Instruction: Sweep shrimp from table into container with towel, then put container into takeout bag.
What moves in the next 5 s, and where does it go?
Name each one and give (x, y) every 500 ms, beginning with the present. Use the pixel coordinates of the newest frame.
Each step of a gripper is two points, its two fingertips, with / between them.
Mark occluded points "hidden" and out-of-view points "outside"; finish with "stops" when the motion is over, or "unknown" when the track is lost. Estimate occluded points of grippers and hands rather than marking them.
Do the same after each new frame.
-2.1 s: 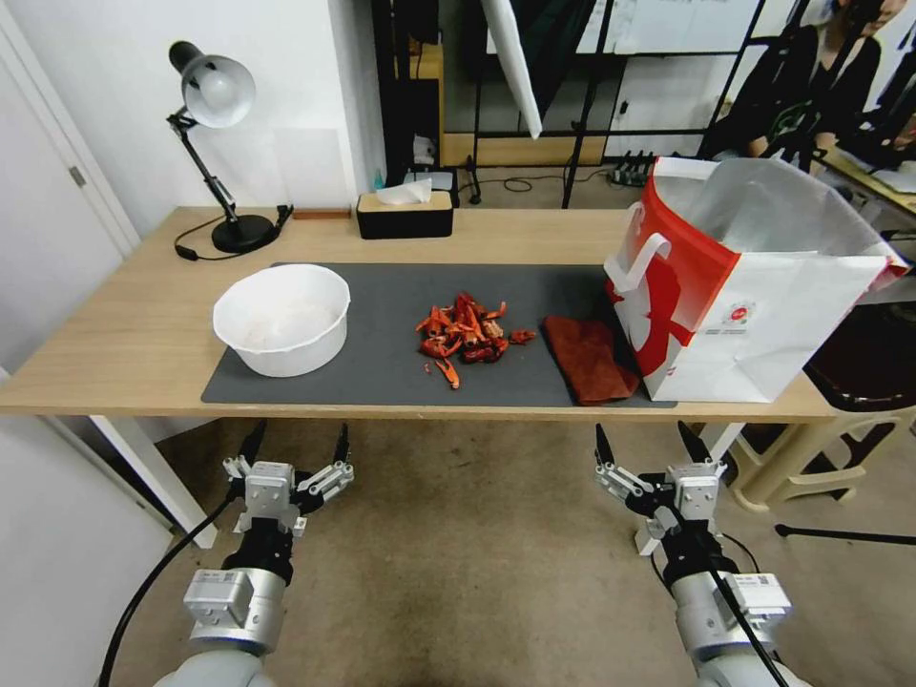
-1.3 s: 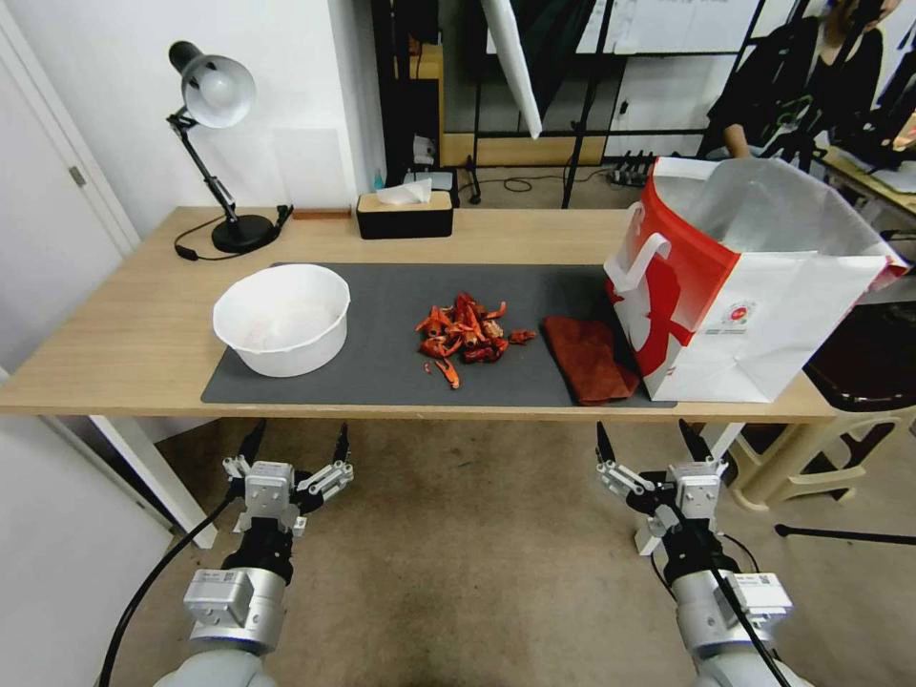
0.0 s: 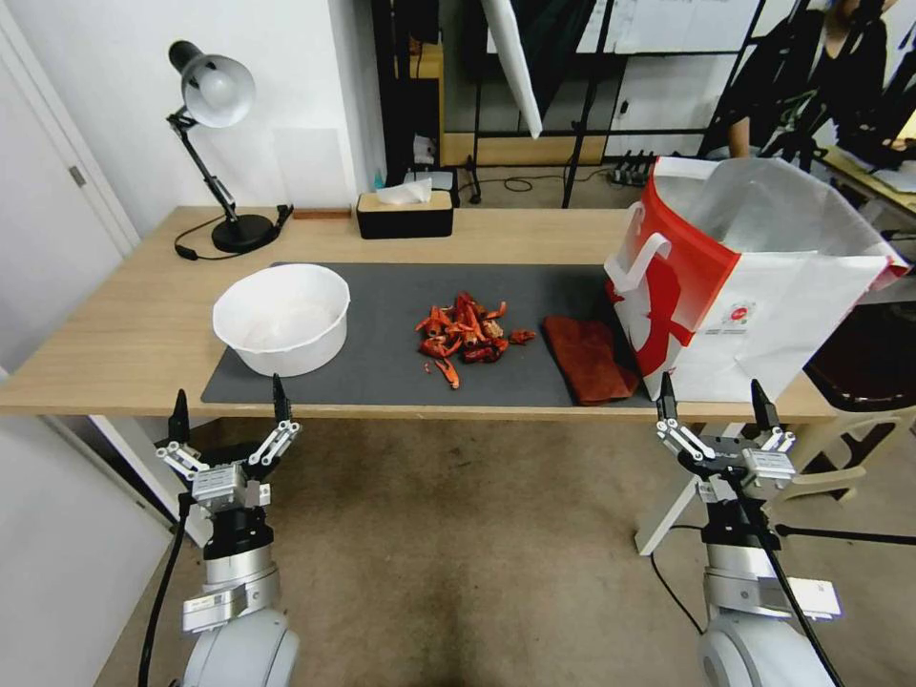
robot's left gripper: (186, 393)/(276, 379) (184, 366)/(269, 360) (187, 319)/(265, 326) (178, 297)/(250, 316) (175, 268)/(241, 308) (187, 286)/(231, 342) (189, 297)/(220, 359) (201, 313)/(209, 378) (214, 320)/(209, 386) (282, 307)/(272, 368) (271, 294)/(250, 352)
robot's right gripper: (755, 383)/(669, 376) (753, 386)/(667, 379) (750, 385)/(665, 378) (744, 389)/(661, 381) (744, 385)/(662, 376) (742, 379)/(662, 369) (737, 377)/(659, 367) (729, 373)/(652, 363) (717, 374)/(641, 364) (731, 370)/(653, 359) (737, 372)/(660, 359)

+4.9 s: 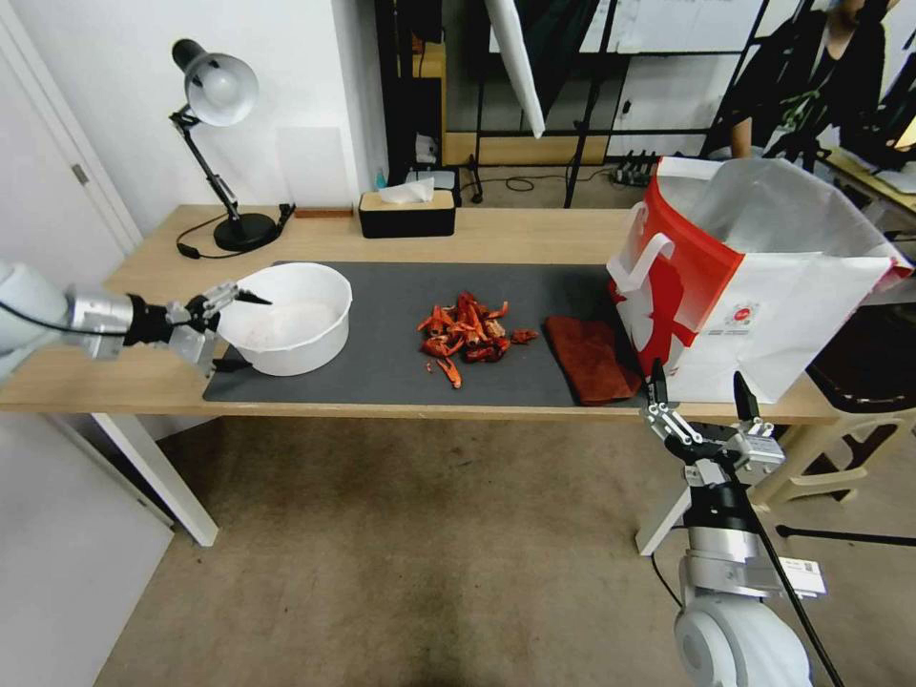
white plastic bowl: (285, 318) (286, 315) (286, 315) (286, 315) (286, 315) (291, 313) (308, 301) (327, 297) (336, 337) (343, 398) (348, 442)
robot's left gripper: (268, 299)/(249, 357) (270, 308)/(234, 359) (275, 314)/(233, 359) (267, 325)/(225, 366) (262, 342)/(238, 363) (250, 353)/(249, 353) (265, 329)/(265, 330) (283, 355)/(283, 356) (282, 379)/(282, 379) (284, 447)/(284, 447) (285, 484)/(284, 484)
robot's right gripper: (738, 374)/(660, 361) (736, 373)/(660, 359) (739, 371)/(663, 356) (740, 372)/(664, 357) (742, 371)/(666, 355) (742, 370)/(666, 353) (744, 368)/(668, 351) (750, 366)/(674, 348) (746, 363)/(671, 346) (738, 365)/(664, 348) (735, 364)/(661, 347)

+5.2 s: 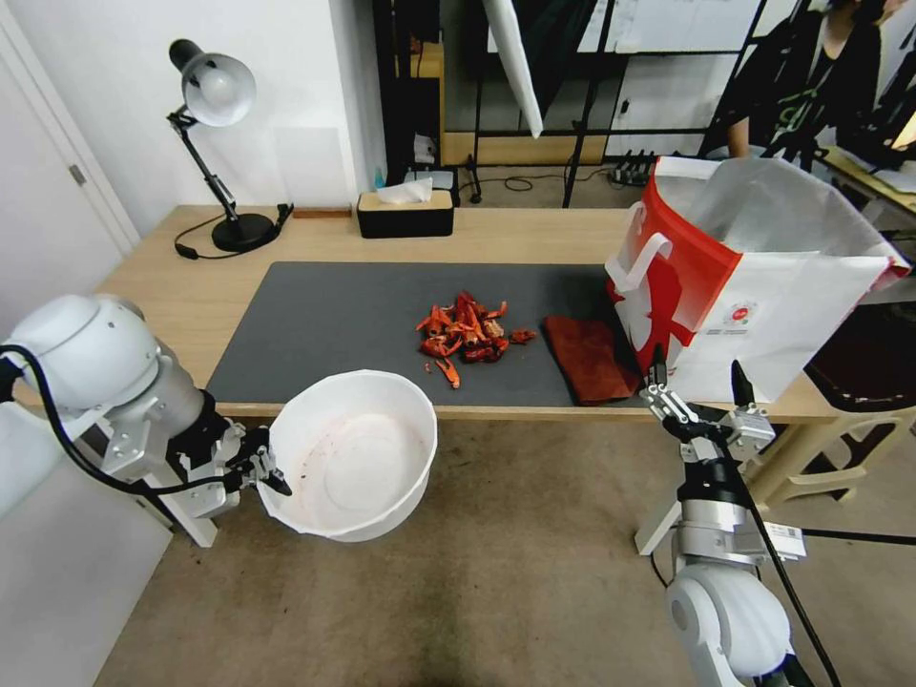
white plastic bowl: (349, 455) (344, 475) (352, 498) (367, 510) (369, 505) (375, 494) (395, 485) (411, 479) (417, 478) (424, 477) (427, 481)
robot's left gripper: (285, 490)/(284, 490) (279, 509)/(278, 509) (289, 533)/(289, 533) (312, 546)/(312, 546) (312, 542)/(312, 542) (313, 519)/(313, 519) (334, 505)/(333, 505) (362, 493)/(361, 493) (364, 496)/(364, 496) (369, 494)/(369, 494) (370, 503)/(370, 503)
robot's right gripper: (735, 363)/(661, 347) (737, 361)/(663, 344) (737, 361)/(663, 344) (741, 361)/(667, 344) (742, 360)/(668, 343) (741, 361)/(668, 343) (731, 361)/(658, 344) (726, 362)/(654, 346) (684, 348)/(619, 334) (637, 355)/(573, 345) (627, 338)/(565, 328)

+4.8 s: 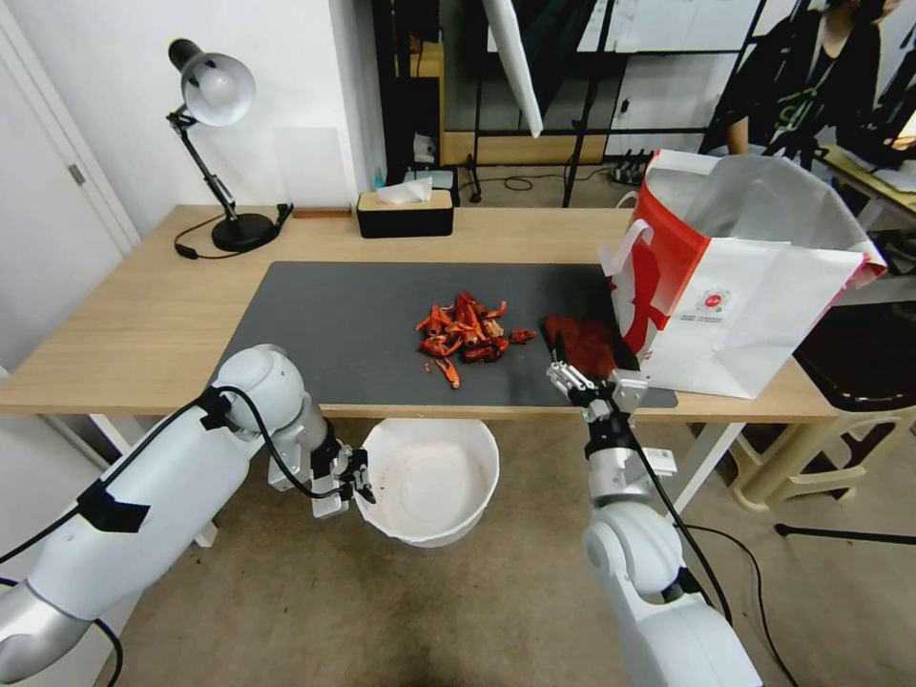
reddish-brown towel: (590, 359) (590, 359) (590, 359) (590, 359) (590, 359) (589, 357) (588, 355) (587, 353) (588, 345) (584, 318) (575, 285)
robot's right gripper: (621, 341)/(560, 331) (634, 337)/(573, 326) (628, 343)/(568, 332) (636, 345)/(576, 333) (640, 342)/(579, 333) (624, 349)/(578, 342) (622, 357)/(575, 350) (601, 357)/(588, 355) (597, 350)/(595, 350) (594, 329)/(592, 329) (584, 284)/(582, 284)

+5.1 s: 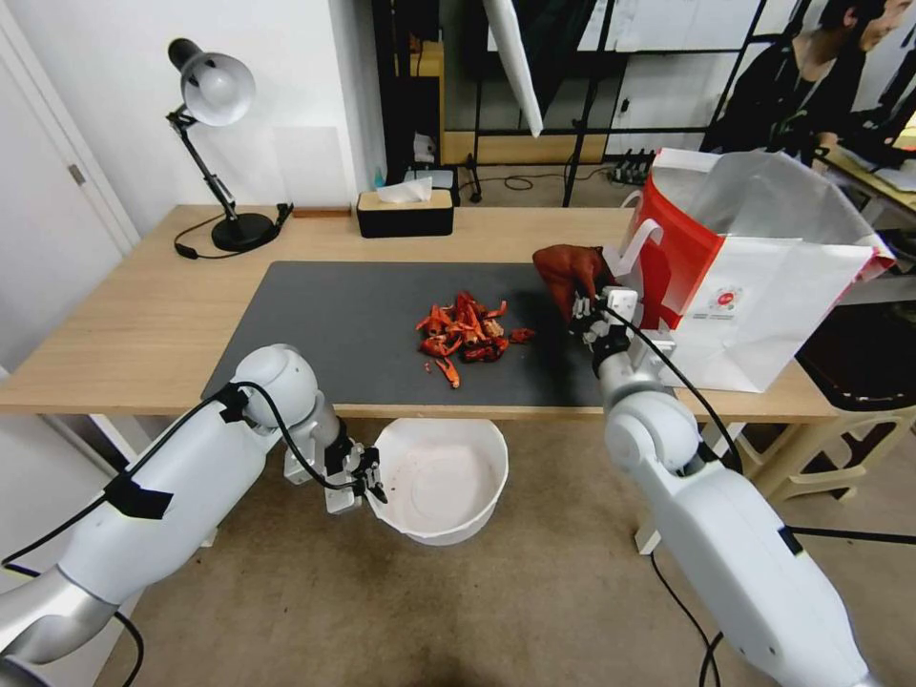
white plastic bowl: (438, 475) (437, 476) (437, 476) (435, 474) (433, 473) (438, 470) (450, 467) (452, 464) (451, 461) (451, 459) (444, 459)
reddish-brown towel: (574, 281) (551, 274) (539, 279) (530, 287) (519, 294) (514, 297) (510, 299) (503, 304) (497, 309) (494, 318) (494, 328)
pile of red shrimp: (467, 333) (467, 333) (467, 333) (467, 333) (467, 333) (466, 334) (464, 335) (461, 336) (458, 339) (455, 347) (452, 357)
robot's left gripper: (382, 498)/(382, 498) (382, 500)/(382, 500) (382, 498)/(382, 498) (382, 498)/(382, 499) (379, 497)/(379, 497) (378, 495)/(378, 495) (393, 493)/(393, 493) (396, 487)/(395, 487) (395, 483)/(395, 483) (396, 479)/(396, 480) (386, 482)/(386, 482)
robot's right gripper: (581, 282)/(580, 282) (558, 272)/(557, 272) (553, 278)/(551, 278) (538, 285)/(536, 285) (527, 297)/(526, 297) (525, 301)/(523, 302) (518, 308)/(517, 308) (512, 314)/(510, 315) (503, 326)/(502, 327) (499, 337)/(498, 337) (501, 351)/(499, 352)

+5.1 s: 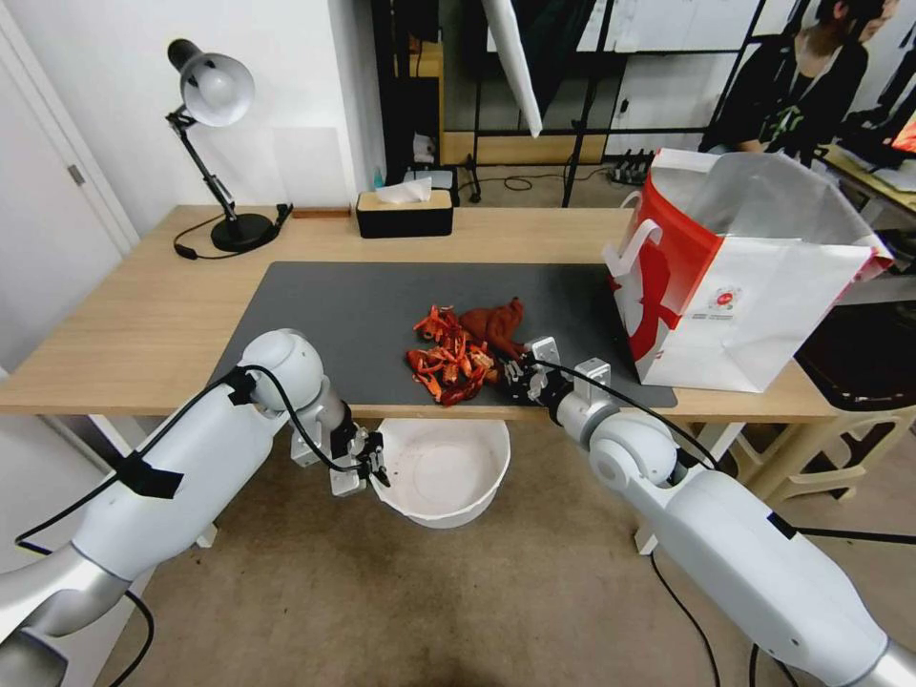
white plastic bowl: (441, 459) (444, 459) (446, 458) (446, 457) (442, 457) (439, 456) (439, 455) (439, 454) (435, 454) (427, 454) (419, 455)
reddish-brown towel: (494, 331) (490, 341) (486, 350) (484, 360) (484, 367) (484, 376) (487, 390) (490, 388) (489, 362) (484, 327) (478, 292)
pile of red shrimp: (451, 359) (447, 368) (443, 377) (439, 390) (435, 406) (432, 415) (430, 420) (427, 421) (425, 421) (421, 421) (416, 422)
robot's right gripper: (499, 354)/(498, 354) (496, 366)/(495, 367) (490, 378)/(489, 378) (488, 387)/(487, 388) (488, 392)/(487, 392) (488, 394)/(487, 395) (498, 406)/(496, 407) (496, 412)/(494, 413) (520, 347)/(518, 348) (524, 311)/(522, 312) (501, 267)/(500, 268)

